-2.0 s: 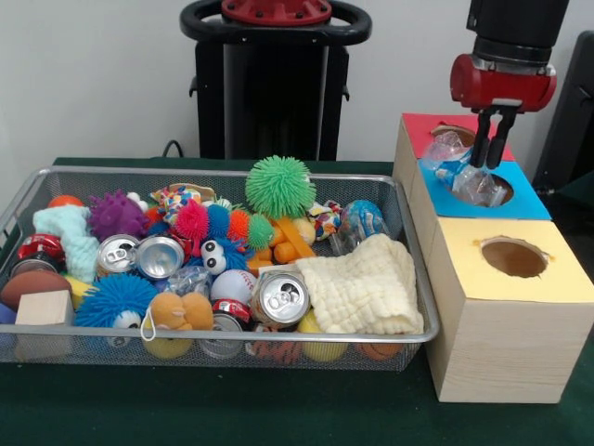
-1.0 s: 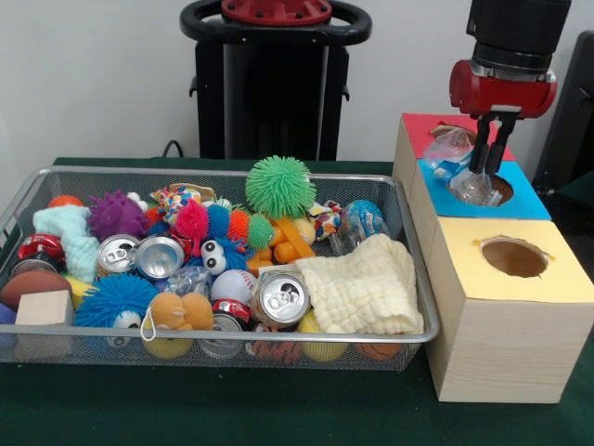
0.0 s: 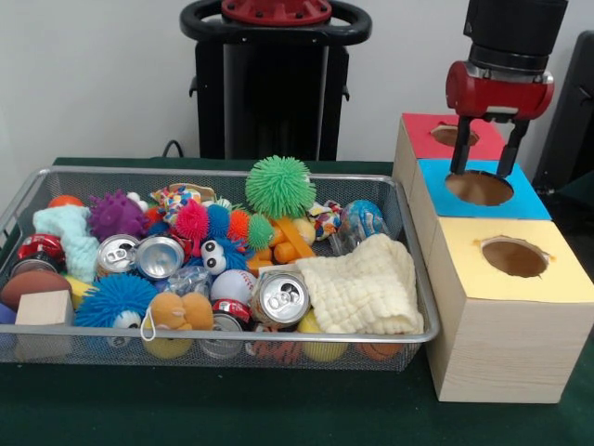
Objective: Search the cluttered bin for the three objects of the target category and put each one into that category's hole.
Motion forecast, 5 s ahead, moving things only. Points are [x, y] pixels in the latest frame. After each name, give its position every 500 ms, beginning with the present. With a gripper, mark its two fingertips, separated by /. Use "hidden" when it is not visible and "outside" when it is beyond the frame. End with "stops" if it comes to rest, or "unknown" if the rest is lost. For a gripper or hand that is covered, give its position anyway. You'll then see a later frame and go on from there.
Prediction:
gripper: [491, 173]/[459, 171] [484, 171]/[449, 170] [482, 157]/[442, 157] [431, 173]/[388, 173] [411, 182]/[368, 183] [391, 185]/[350, 188] [389, 186]/[349, 189] [393, 186]/[354, 190] [407, 187]/[368, 191] [416, 186]/[377, 192] [442, 184]/[403, 192]

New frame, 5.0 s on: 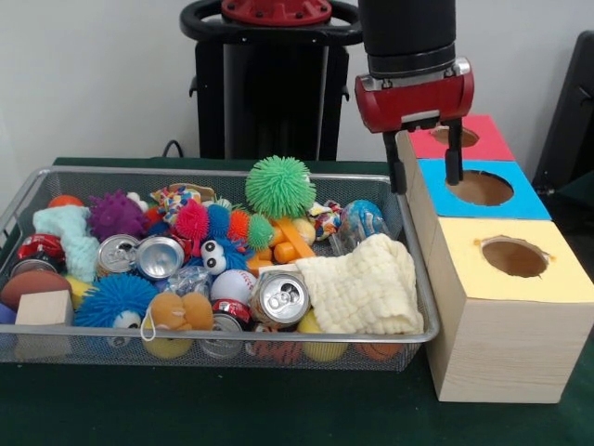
gripper: [442, 184]/[403, 192] [445, 179]/[406, 189] [427, 177]/[388, 189] [413, 184]/[374, 195] [406, 186]/[368, 198] [405, 198]/[368, 210] [380, 200]/[342, 211] [340, 194]/[295, 204] [343, 216]/[289, 227] [313, 221]/[258, 231] [222, 259]/[168, 266]

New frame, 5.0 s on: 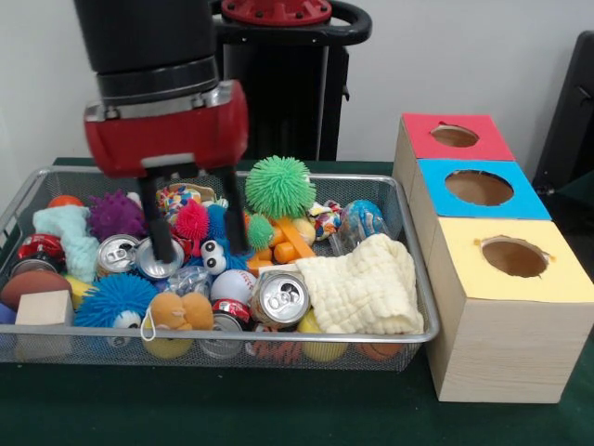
gripper: [222, 259]/[168, 266] [162, 267]/[114, 270] [166, 258]/[121, 259] [186, 249]/[143, 251] [188, 247]/[144, 249] [219, 265]/[176, 267] [267, 280]/[227, 284] [247, 290]/[208, 293] [189, 284]/[150, 286] [197, 287]/[157, 289] [221, 290]/[182, 292]

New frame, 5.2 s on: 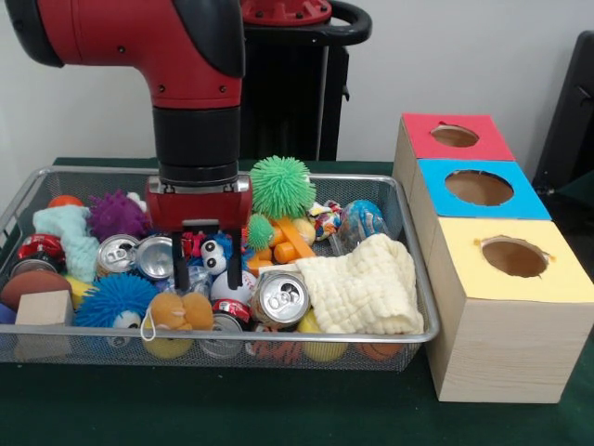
crushed clear plastic bottle with blue label: [189, 284] [189, 284] [188, 287] [184, 282] [180, 277] [175, 271] [180, 276] [181, 274] [182, 276] stops
red soda can with silver base: [163, 256] [163, 256] [162, 250] [163, 248] [157, 244] [146, 240] [146, 245] [146, 242] [148, 243] [154, 246] [155, 247]
gold soda can with pull tab: [118, 257] [118, 257] [118, 257] [120, 257] [114, 258] [103, 259] [103, 259] [102, 259] [103, 259] stops
small blue puffer toy with eyes: [224, 257] [224, 257] [223, 261] [222, 258] [219, 256] [214, 257] [213, 259] [208, 256] [210, 256] [213, 258] [216, 260]
white baseball: [234, 292] [234, 292] [231, 296] [231, 293] [233, 287] [235, 280] [227, 295] stops
gripper: [225, 288]/[187, 291] [232, 289]/[197, 292] [228, 305]/[193, 308] [218, 296]/[183, 299] [235, 276]/[201, 280] [235, 259]/[203, 264] [221, 249]/[189, 253] [215, 247]/[184, 252] [216, 242]/[186, 248] [227, 231]/[196, 237] [250, 268]/[217, 275]

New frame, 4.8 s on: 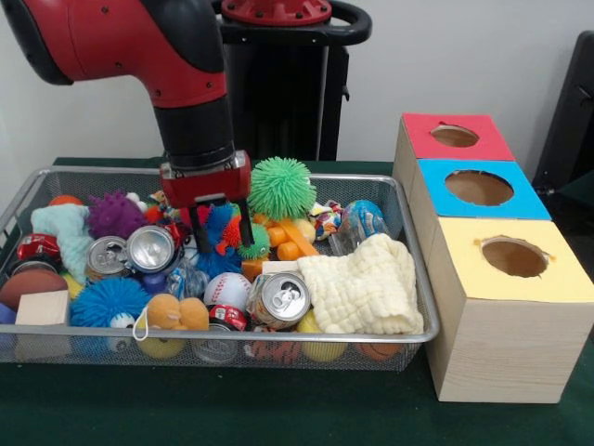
crushed clear plastic bottle with blue label: [187, 280] [184, 276] [172, 274] [160, 273] [149, 273] [145, 273] [141, 274] [149, 280] [169, 288] stops
red soda can with silver base: [155, 246] [154, 247] [148, 245] [137, 236] [133, 233] [134, 231] [134, 231] [136, 233] [140, 238] stops
gripper: [244, 252]/[212, 259] [245, 277]/[212, 284] [234, 270]/[201, 276] [217, 266]/[184, 272] [202, 265]/[169, 271] [196, 260]/[163, 266] [194, 261]/[160, 267] [174, 271]/[140, 276] [145, 290]/[109, 295] [107, 298]/[107, 298] [106, 281]/[106, 281]

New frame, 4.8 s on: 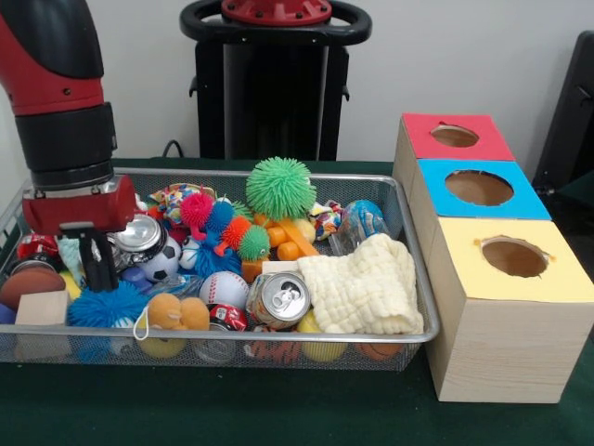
red soda can with silver base: [140, 238] [140, 238] [140, 238] [140, 238] [139, 238] [139, 238] [137, 233] stops
gripper: [103, 292]/[103, 292] [133, 265]/[103, 267] [145, 262]/[107, 265] [161, 274]/[123, 278] [197, 282]/[160, 285] [216, 270]/[182, 273] [200, 264]/[166, 267] [180, 263]/[146, 265] [189, 266]/[155, 268] [226, 273]/[191, 275] [230, 300]/[194, 303]

